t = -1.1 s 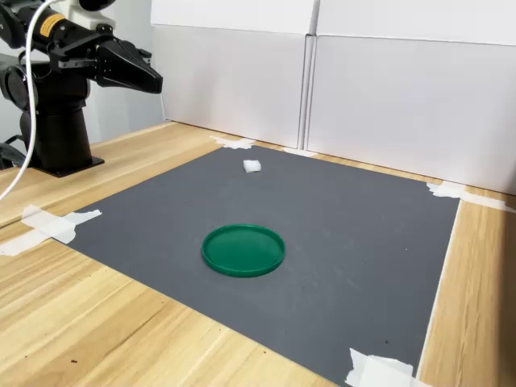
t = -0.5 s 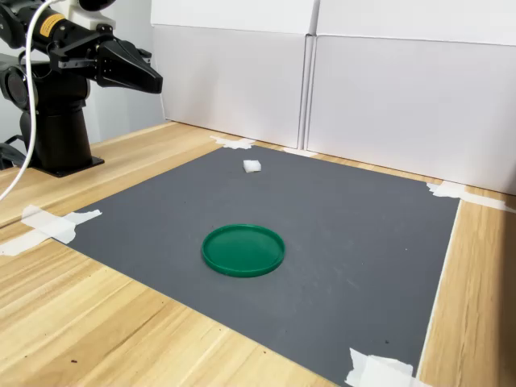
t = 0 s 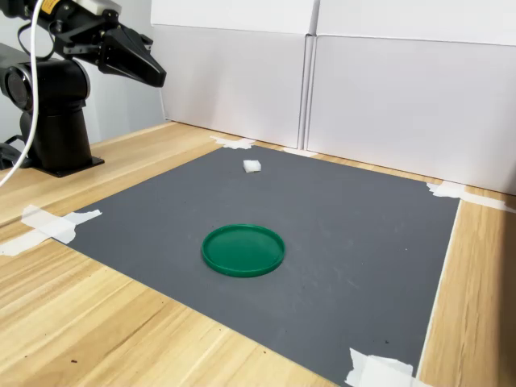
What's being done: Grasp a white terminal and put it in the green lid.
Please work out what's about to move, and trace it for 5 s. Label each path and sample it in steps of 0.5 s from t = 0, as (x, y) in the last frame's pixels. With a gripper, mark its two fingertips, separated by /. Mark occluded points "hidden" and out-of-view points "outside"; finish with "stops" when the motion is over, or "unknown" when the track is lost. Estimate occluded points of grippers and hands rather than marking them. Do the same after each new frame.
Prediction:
black robot gripper: (162, 78)/(164, 80) (195, 34)/(198, 35) (229, 63)/(231, 64) (225, 85)/(227, 85) (234, 90)/(243, 91) (234, 98)/(255, 100) (234, 111)/(259, 117) (234, 132)/(259, 140) (234, 154)/(259, 164) (239, 161)/(263, 170) (242, 162)/(262, 169)

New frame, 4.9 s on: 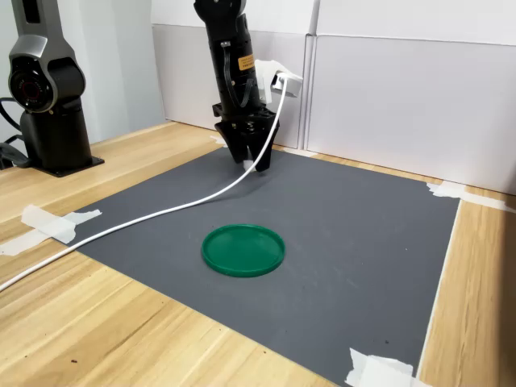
white terminal block: (252, 166) (254, 166) (267, 143) (269, 141) (250, 185) (244, 229) (243, 243) stops
black robot gripper: (241, 161)/(263, 169) (245, 163)/(257, 168) (259, 139)/(272, 142) (262, 137)/(273, 140) (245, 182)/(253, 187) (242, 226)/(248, 232) (241, 230)/(250, 240) (272, 132)/(284, 136) outside (160, 69)/(159, 71) (158, 86)/(156, 89)

